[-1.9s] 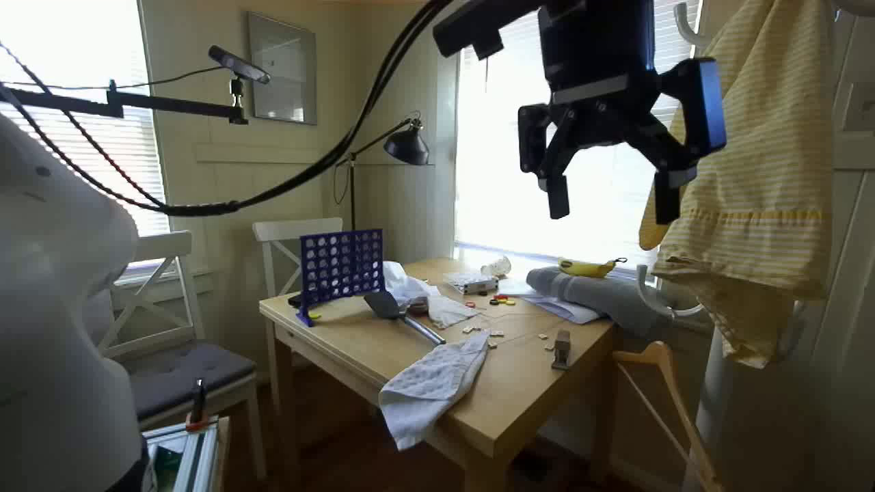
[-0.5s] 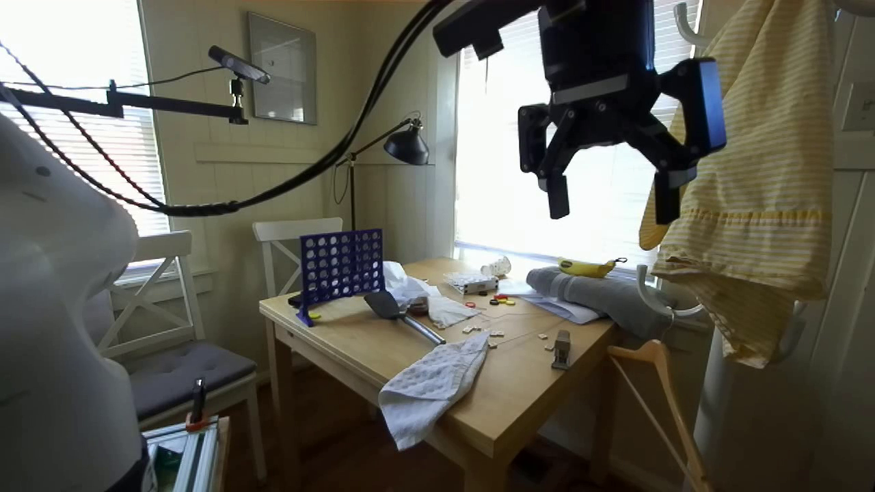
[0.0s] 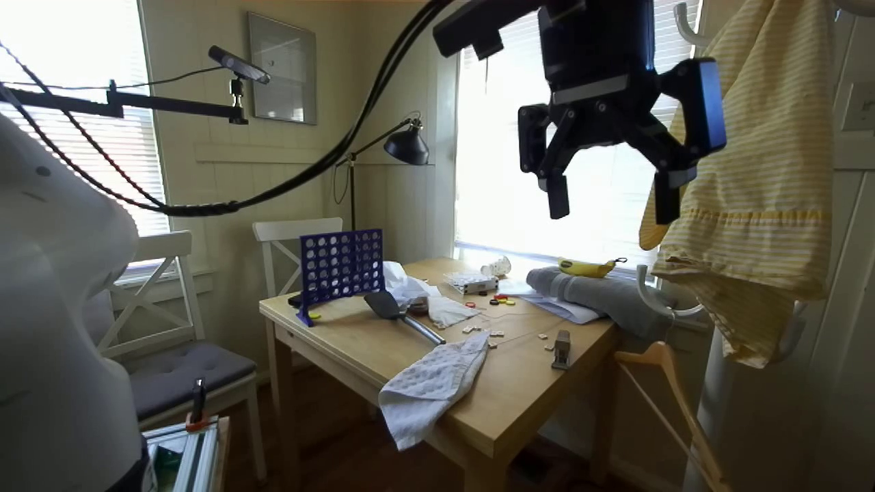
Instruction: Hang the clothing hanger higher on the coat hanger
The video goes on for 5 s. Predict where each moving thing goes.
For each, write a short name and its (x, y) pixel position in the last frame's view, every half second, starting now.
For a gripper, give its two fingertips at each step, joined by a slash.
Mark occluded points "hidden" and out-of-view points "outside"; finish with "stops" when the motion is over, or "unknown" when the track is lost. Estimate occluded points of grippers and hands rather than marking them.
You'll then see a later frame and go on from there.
gripper: (663, 222)/(565, 217) (663, 222)/(565, 217) (663, 222)/(565, 217) (663, 222)/(565, 217) (661, 222)/(563, 218) (621, 262)/(532, 258) (601, 304)/(525, 292) (600, 309)/(525, 297) (628, 337)/(551, 322) (672, 400)/(599, 373) (728, 455)/(649, 414)

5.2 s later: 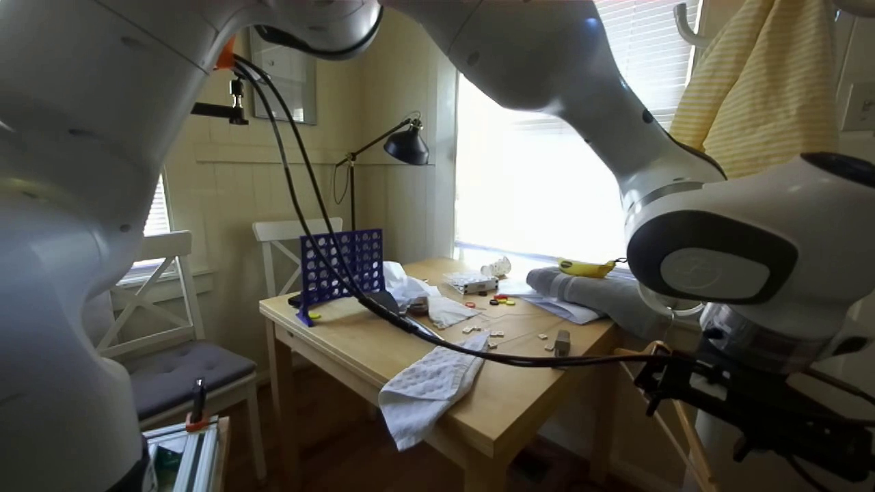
gripper: (731, 454)/(652, 412) (736, 420)/(661, 387) (731, 461)/(664, 420) (751, 479)/(682, 435) (754, 461)/(683, 430) (732, 444)/(669, 432) (725, 450)/(664, 438) (710, 457)/(650, 443) (735, 461)/(671, 444) (726, 453)/(664, 438) (708, 457)/(652, 443)

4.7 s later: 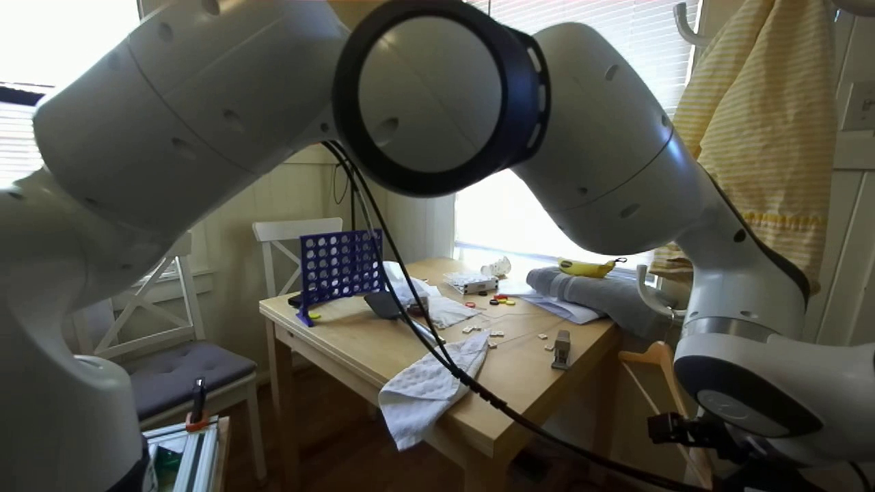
wooden clothes hanger: (669, 413) (666, 413) (666, 412) (675, 406) (676, 402) (661, 403) (647, 404) (641, 380) (643, 340) (673, 276) (709, 244)
gripper: (716, 452)/(656, 437) (700, 460)/(658, 449) (688, 455)/(677, 453) (695, 449)/(686, 447) (701, 432)/(691, 430) (684, 446)/(673, 442) (662, 440)/(651, 437) (663, 430)/(650, 427) (641, 365)/(627, 362) (665, 298)/(650, 297) (697, 252)/(682, 252)

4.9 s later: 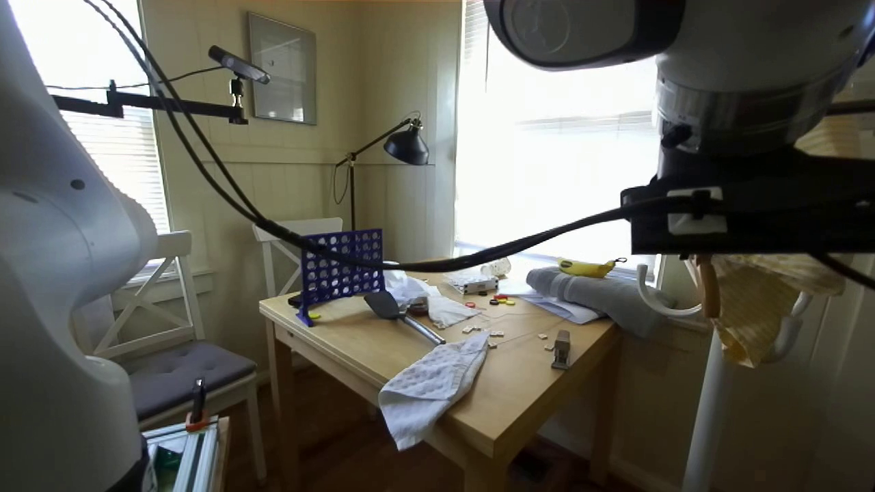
wooden clothes hanger: (712, 243) (690, 249) (666, 248) (633, 221) (612, 185) (644, 162) (669, 140) (672, 136) (673, 142) (681, 148) (683, 151)
gripper: (701, 255)/(685, 255) (654, 255)/(640, 254) (681, 272)/(665, 272) (607, 220)/(596, 223) (593, 197)/(583, 201) (617, 188)/(607, 188) (672, 136)/(660, 138) (663, 139)/(653, 140) (669, 141)/(659, 140) (674, 154)/(654, 152) (694, 150)/(638, 145)

